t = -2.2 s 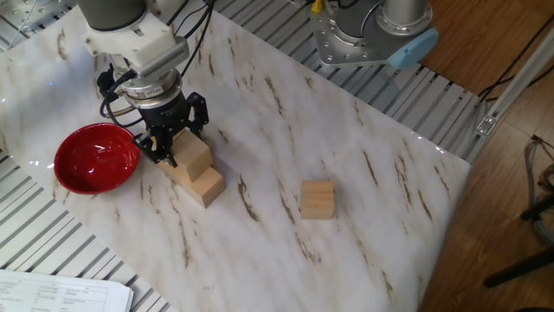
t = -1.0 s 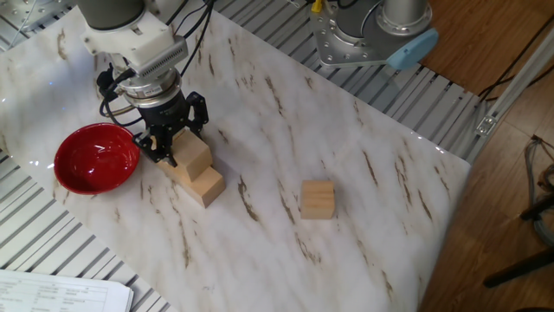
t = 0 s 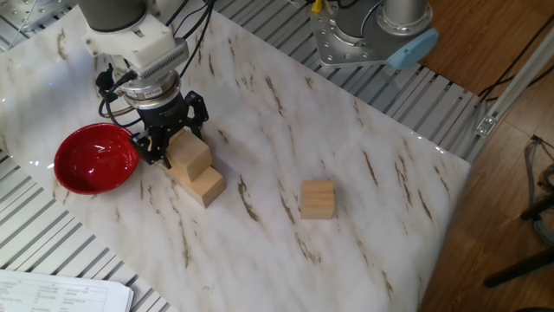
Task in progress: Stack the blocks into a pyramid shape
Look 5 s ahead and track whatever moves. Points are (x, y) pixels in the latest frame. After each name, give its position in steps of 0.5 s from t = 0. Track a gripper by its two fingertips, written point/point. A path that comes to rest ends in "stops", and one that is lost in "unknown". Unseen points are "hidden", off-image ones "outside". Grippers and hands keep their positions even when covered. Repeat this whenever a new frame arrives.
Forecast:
gripper: (201, 141)/(171, 165) (203, 141)/(172, 165) (202, 138)/(170, 162) (191, 130)/(156, 154) (195, 152)/(157, 176) (211, 193)/(171, 213) (199, 226)/(164, 235) (172, 218)/(163, 218) (182, 202)/(181, 202) (184, 198)/(184, 197) (181, 196)/(181, 196)

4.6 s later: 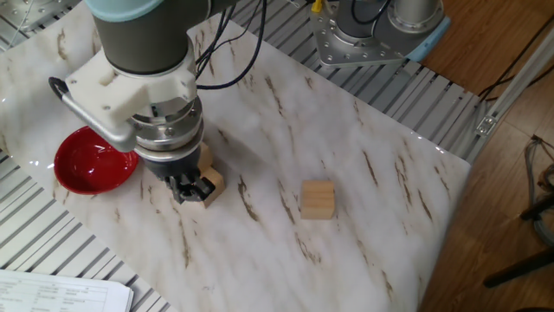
gripper: (184, 198)/(184, 197) (180, 195)/(179, 195) (181, 206)/(180, 205) (168, 214)/(168, 213) (162, 214)/(162, 213) (147, 207)/(147, 207) (134, 208)/(133, 208) (135, 205)/(134, 204) (162, 191)/(162, 191) (191, 166)/(190, 165) (220, 159)/(220, 159)

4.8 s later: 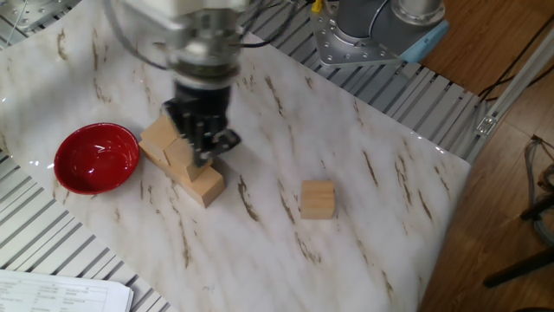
gripper: (202, 162)/(201, 162) (223, 159)/(222, 159) (232, 163)/(232, 162) (234, 162)/(234, 162) (235, 150)/(235, 150) (237, 149)/(237, 149) (249, 161)/(249, 161) (263, 168)/(262, 168) (283, 170)/(283, 170) (303, 181)/(302, 181) (320, 197)/(320, 197)

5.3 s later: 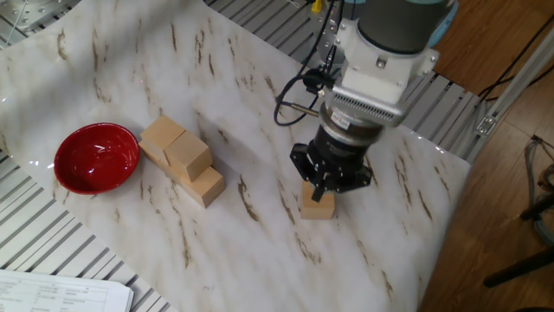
gripper: (320, 195)/(319, 195) (318, 182)/(318, 182) (317, 184)/(316, 184) (316, 195)/(316, 195) (315, 198)/(315, 198) (315, 193)/(314, 193) (319, 186)/(318, 186) (327, 186)/(326, 186) (335, 190)/(328, 188) (348, 180)/(304, 176) (344, 170)/(299, 171)

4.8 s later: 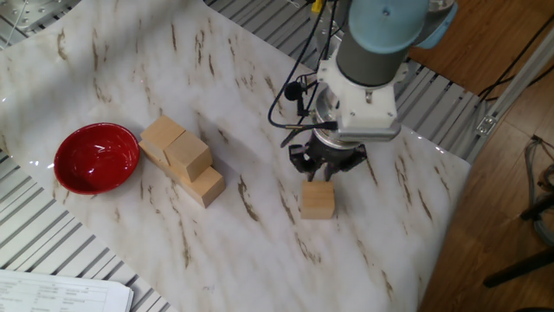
wooden cube block: (318, 199) (318, 199) (318, 199) (318, 199) (317, 199) (317, 199) (317, 199) (313, 200) (311, 202) (299, 198) (302, 185)
gripper: (344, 172)/(299, 172) (347, 169)/(302, 171) (354, 181)/(309, 180) (346, 188)/(302, 187) (338, 192)/(296, 190) (335, 195)/(294, 193) (334, 201)/(296, 199) (327, 204)/(299, 202) (309, 205)/(309, 205) (299, 199)/(299, 199) (302, 184)/(302, 184)

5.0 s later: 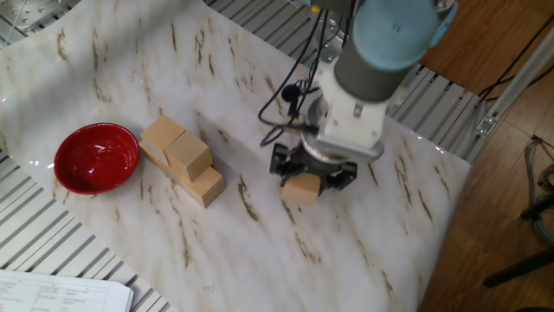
wooden cube block: (302, 185) (301, 176) (303, 172) (306, 173) (309, 173) (307, 150) (308, 145) (322, 137) (325, 137) (323, 147) (323, 147)
gripper: (302, 187)/(301, 187) (304, 170)/(304, 170) (299, 177)/(298, 177) (300, 188)/(299, 188) (309, 181)/(308, 180) (315, 155)/(315, 155) (304, 144)/(304, 144) (321, 141)/(320, 141) (327, 137)/(326, 137) (324, 146)/(324, 146) (323, 149)/(323, 148)

